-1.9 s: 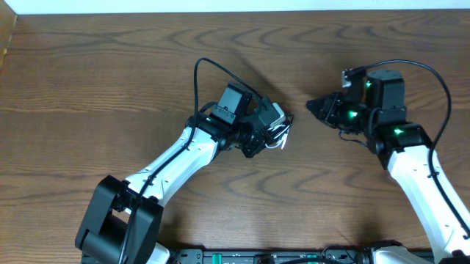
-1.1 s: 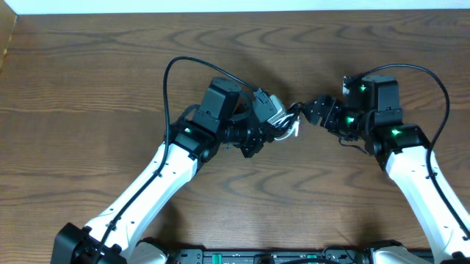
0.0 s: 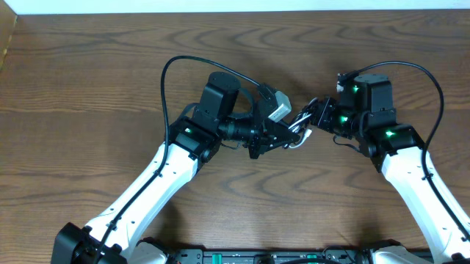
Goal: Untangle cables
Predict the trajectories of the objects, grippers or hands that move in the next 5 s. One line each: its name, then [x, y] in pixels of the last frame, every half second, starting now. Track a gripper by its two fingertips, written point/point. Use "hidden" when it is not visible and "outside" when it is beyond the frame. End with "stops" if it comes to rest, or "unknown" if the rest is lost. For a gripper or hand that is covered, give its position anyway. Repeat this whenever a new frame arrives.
white cable: [301, 129] [329, 122] [338, 118] [319, 119] [330, 125] [322, 121] [322, 117] [329, 122] [344, 121] [349, 122] [352, 124]
long black cable: [298, 129] [324, 127] [333, 125] [315, 125] [329, 132] [316, 135] [315, 134] [329, 136] [332, 134] [340, 134] [345, 134]
short black cable: [305, 122] [330, 123] [340, 120] [326, 113] [337, 116] [331, 116] [334, 116] [333, 122] [344, 123] [354, 130] [360, 134]
left gripper: [299, 138]/[297, 133] [284, 133]/[278, 123] [279, 136]/[271, 122] [287, 151]/[280, 134] [292, 153]/[283, 136] [296, 160]/[290, 142] [298, 162]/[292, 144] [298, 162]/[292, 143] [297, 163]/[289, 144] stops
right gripper: [306, 110]/[308, 119] [340, 109]/[341, 115] [352, 98]/[353, 103] [332, 73]/[334, 76] [333, 73]/[334, 76] [338, 59]/[340, 62] [366, 59]/[366, 63] [352, 79]/[354, 84] [393, 87]/[395, 91] [381, 88]/[398, 94] [366, 96]/[391, 104]

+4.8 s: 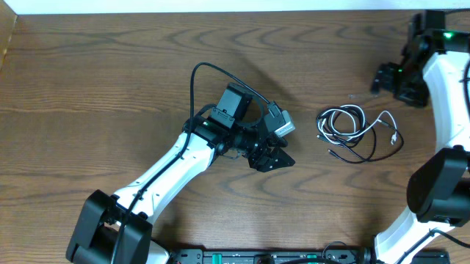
white cable: [352, 123] [352, 125] [351, 126] [346, 127] [334, 125] [326, 124] stops
long black cable: [345, 133] [345, 134] [345, 134] [341, 134] [330, 131] [323, 128] stops
short black cable: [360, 134] [360, 134] [360, 134] [355, 133] [341, 129] [333, 126] stops
left gripper: [295, 163]/[288, 144] [293, 160]/[285, 142] [292, 158]/[282, 140] [290, 160]/[281, 142] stops
right gripper: [374, 89]/[400, 95] [354, 105]/[376, 116] [334, 121]/[352, 136] [333, 123]/[347, 135] [329, 123]/[337, 129] [330, 111]/[335, 117] [342, 100]/[346, 108] [344, 102]/[351, 112] [326, 115]/[346, 122] [324, 121]/[345, 128] [325, 133]/[339, 138]

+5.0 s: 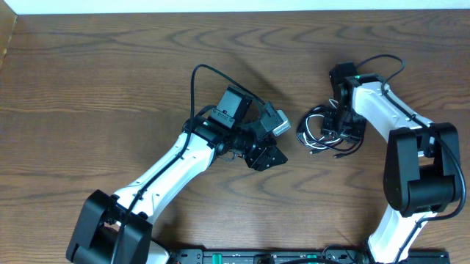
white cable: [327, 128] [320, 124] [327, 121] [337, 119] [337, 112] [332, 123] [329, 127] [326, 129] [334, 131] [348, 133] [353, 141]
long black cable: [325, 131] [325, 126] [329, 124] [334, 123] [331, 120] [325, 134] [318, 136] [311, 135] [297, 133] [268, 124] [247, 128]
short black cable: [333, 128] [331, 117] [335, 108] [340, 99] [336, 94] [326, 103] [329, 107] [335, 109] [346, 116] [359, 125] [361, 133]
left gripper: [287, 160]/[278, 142] [287, 160]/[278, 142] [288, 158]/[279, 140] [290, 155]/[280, 138] [303, 155]/[293, 137] [312, 157]/[303, 139] [304, 152]/[298, 140] [292, 147]/[289, 141] [272, 130]/[270, 127] [211, 105]/[209, 102] [153, 95]/[152, 92]
right gripper: [325, 133]/[339, 138] [326, 106]/[332, 111] [334, 95]/[338, 100] [344, 88]/[346, 93] [335, 83]/[336, 87] [322, 89]/[324, 93] [330, 90]/[332, 94] [342, 90]/[345, 94] [373, 100]/[375, 105] [402, 116]/[404, 120] [413, 121]/[415, 125]

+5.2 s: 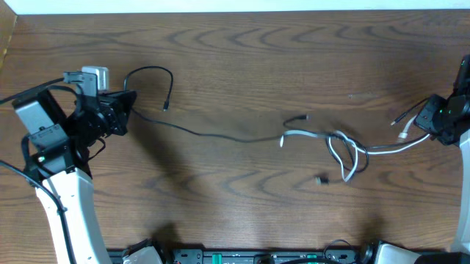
white cable: [352, 145] [343, 144] [307, 143] [285, 142] [285, 142] [285, 143] [351, 129] [332, 139] [294, 142] stops
long black cable: [242, 134] [224, 132] [204, 137] [195, 141] [202, 141] [209, 141] [229, 128] [200, 140] [186, 141] [192, 142] [195, 143]
short black cable: [360, 136] [341, 133] [311, 132] [293, 132] [292, 132] [291, 131] [341, 121] [328, 128] [292, 131] stops
left gripper: [137, 95]/[135, 92] [107, 99]/[105, 96] [109, 100]/[106, 97] [117, 100]/[115, 97] [137, 98]/[135, 95] [157, 98]/[155, 95] [154, 97]/[151, 94] [104, 98]/[101, 95] [95, 100]/[93, 98] [110, 99]/[108, 96] [120, 98]/[117, 95]
right gripper: [415, 121]/[417, 125] [402, 114]/[405, 119] [342, 115]/[349, 121] [291, 126]/[305, 131] [268, 145]/[286, 148] [266, 156]/[283, 160] [351, 117]/[357, 121] [428, 114]/[445, 133] [413, 111]/[433, 128] [343, 114]/[365, 123] [294, 122]/[316, 128]

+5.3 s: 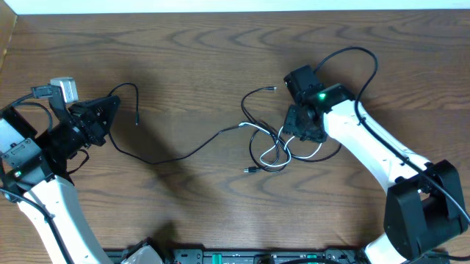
long black cable: [195, 143] [196, 143] [209, 143] [222, 144] [224, 142] [224, 140] [225, 139] [227, 140] stops
short black cable: [292, 131] [292, 131] [294, 129] [296, 128] [298, 128] stops
left gripper: [120, 99]/[118, 96] [123, 100]/[121, 97] [178, 117]/[172, 107] [232, 135]/[222, 117] [262, 139]/[254, 126] [273, 136]/[268, 125] [278, 136]/[274, 126] [273, 132]/[271, 126] [261, 131]/[259, 125] [249, 135]/[247, 128] [255, 143]/[253, 129]
right gripper: [284, 132]/[304, 139] [289, 143]/[303, 149] [293, 139]/[302, 144] [296, 136]/[302, 140] [295, 139]/[298, 143] [297, 143]/[299, 147] [294, 145]/[297, 148] [293, 143]/[296, 146] [295, 139]/[297, 142] [297, 133]/[299, 136] [297, 133]/[299, 136]

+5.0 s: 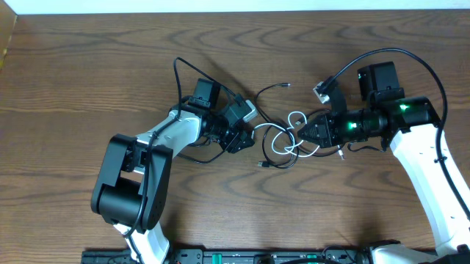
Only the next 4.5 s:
white cable: [295, 137] [294, 136] [294, 136] [294, 136] [294, 136] [293, 136] [293, 136] [292, 136] [289, 128] [283, 115]
long black cable: [229, 142] [229, 142] [229, 142] [229, 142] [229, 142] [229, 142] [229, 142] [228, 141] [220, 135] [206, 125]
short black cable: [300, 125] [300, 125] [300, 125] [300, 125] [300, 125] [300, 125] [300, 125] [299, 124] [288, 119] [266, 108]
left gripper: [255, 143]/[253, 129] [255, 139]/[253, 131] [255, 138]/[253, 131] [254, 139]/[252, 131] [252, 139]/[250, 131] [250, 137]/[249, 130] [250, 136]/[249, 129] [252, 136]/[254, 130] [238, 130]/[240, 123] [209, 120]/[212, 112]
right gripper: [297, 133]/[299, 136] [296, 131]/[297, 134] [295, 131]/[297, 133] [295, 131]/[296, 133] [295, 131]/[296, 133] [294, 131]/[295, 133] [293, 131]/[295, 133] [293, 131]/[294, 133] [306, 125]/[307, 128] [333, 114]/[335, 118]

